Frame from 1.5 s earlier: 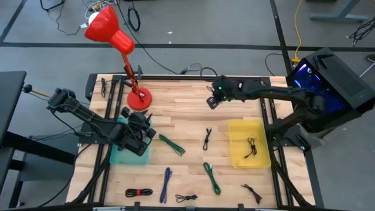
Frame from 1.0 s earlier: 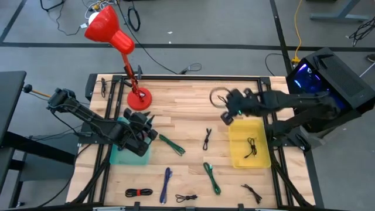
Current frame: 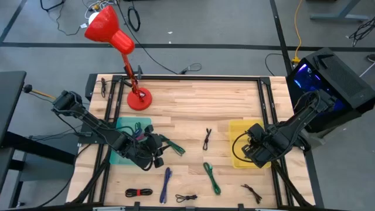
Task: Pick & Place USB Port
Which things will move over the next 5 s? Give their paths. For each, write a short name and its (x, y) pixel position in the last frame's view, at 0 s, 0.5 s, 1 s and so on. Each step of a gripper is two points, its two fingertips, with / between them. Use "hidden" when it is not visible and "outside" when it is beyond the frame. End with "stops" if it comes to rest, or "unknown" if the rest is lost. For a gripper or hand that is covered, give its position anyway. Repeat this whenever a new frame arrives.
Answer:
thin black cable: (207, 139) (207, 139) (207, 139) (207, 139) (207, 139) (207, 139) hidden (207, 139) (204, 138) (216, 127) (246, 131)
robot's right gripper: (252, 140)/(253, 139) (254, 143)/(256, 142) (248, 140)/(253, 136) (222, 144)/(225, 139) (210, 147)/(214, 143) (205, 144)/(209, 140) (204, 145)/(208, 142) (203, 145)/(207, 142) (206, 144)/(206, 143) (217, 133)/(217, 133) (248, 136)/(248, 136)

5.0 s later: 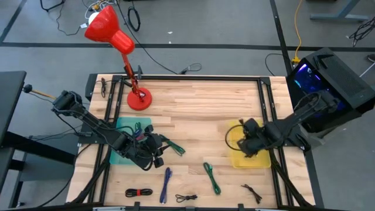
thin black cable: (246, 131) (248, 140) (250, 148) (251, 150) (252, 151) (252, 151) (252, 151) (252, 151) (252, 151) (252, 151) hidden
thin black cable: (253, 193) (253, 193) (253, 193) (253, 193) (253, 193) (253, 193) (253, 193) (253, 192) (249, 193) (246, 190) (247, 176)
robot's right gripper: (248, 136)/(248, 136) (262, 149)/(262, 149) (260, 154)/(261, 153) (254, 169)/(257, 166) (255, 186)/(257, 184) (255, 191)/(257, 188) (252, 192)/(255, 188) (250, 193)/(254, 188) (252, 193)/(253, 191) (242, 192)/(242, 191) (240, 161)/(240, 161)

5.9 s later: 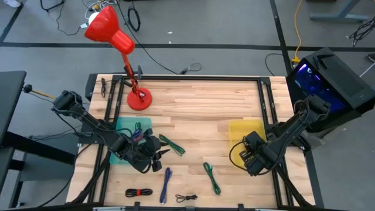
green cable bundle: (172, 145) (172, 145) (172, 145) (172, 145) (171, 144) (171, 141) (164, 138) (147, 136) (131, 138) (132, 139) (134, 141)
robot's left gripper: (169, 145)/(170, 149) (169, 144)/(170, 149) (170, 145)/(171, 150) (172, 137)/(172, 141) (168, 139)/(168, 144) (168, 139)/(168, 141) (168, 140)/(168, 141) (142, 138)/(142, 138) (125, 141)/(125, 141) (129, 140)/(130, 140) (135, 137)/(138, 140)
robot's right gripper: (253, 145)/(254, 144) (235, 149)/(241, 144) (209, 146)/(213, 140) (199, 150)/(202, 144) (196, 152)/(198, 147) (195, 153)/(197, 147) (196, 152)/(198, 147) (197, 151)/(199, 146) (194, 148)/(197, 142) (194, 148)/(197, 142) (195, 155)/(197, 149)

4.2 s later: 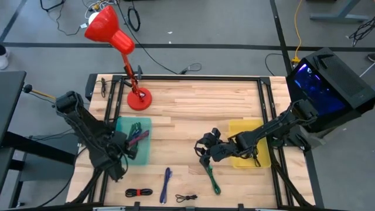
green cable bundle: (212, 178) (212, 178) (212, 178) (212, 178) (212, 178) (212, 178) (207, 176) (199, 154) (197, 150) (195, 152) (193, 154)
robot's left gripper: (128, 141)/(129, 141) (128, 139)/(130, 140) (143, 140)/(146, 144) (153, 146)/(155, 152) (153, 146)/(156, 151) (153, 146)/(156, 151) (154, 146)/(156, 151) (160, 150)/(163, 156) (180, 154)/(180, 160) (188, 146)/(188, 152) (193, 151)/(192, 157)
robot's right gripper: (194, 148)/(197, 142) (194, 148)/(197, 142) (200, 169)/(201, 163) (213, 185)/(214, 180) (216, 186)/(219, 180) (215, 186)/(217, 181) (213, 180)/(213, 180) (203, 160)/(203, 160) (203, 156)/(203, 156) (198, 159)/(198, 159) (197, 159)/(197, 159)

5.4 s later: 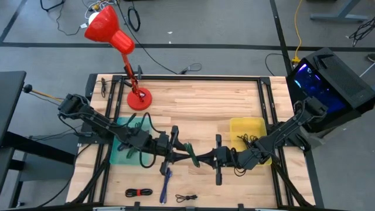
green cable bundle: (192, 155) (193, 155) (163, 148) (138, 143) (126, 140) (121, 139) (121, 139) (122, 140) (125, 141) (126, 135) (128, 132)
robot's left gripper: (193, 151)/(192, 156) (194, 152)/(193, 152) (166, 151)/(166, 152) (136, 139)/(136, 139) (124, 138)/(124, 138) (126, 134)/(131, 138) (151, 157)/(152, 165) (160, 169)/(162, 175) (163, 178)/(165, 184) (158, 168)/(162, 174) (162, 166)/(165, 172)
robot's right gripper: (196, 158)/(196, 158) (195, 159)/(195, 159) (201, 158)/(201, 156) (201, 158)/(201, 156) (201, 158)/(201, 156) (201, 158)/(201, 156) (194, 176)/(194, 174) stops

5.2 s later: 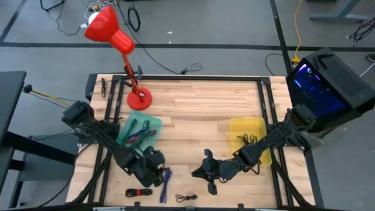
robot's left gripper: (165, 163)/(168, 169) (176, 163)/(177, 169) (175, 151)/(176, 155) (172, 140)/(174, 143) (175, 143)/(177, 147) (173, 169)/(174, 173) (169, 183)/(171, 188) (169, 190)/(171, 194) (162, 187)/(165, 191) (163, 185)/(166, 189) (165, 184)/(168, 188)

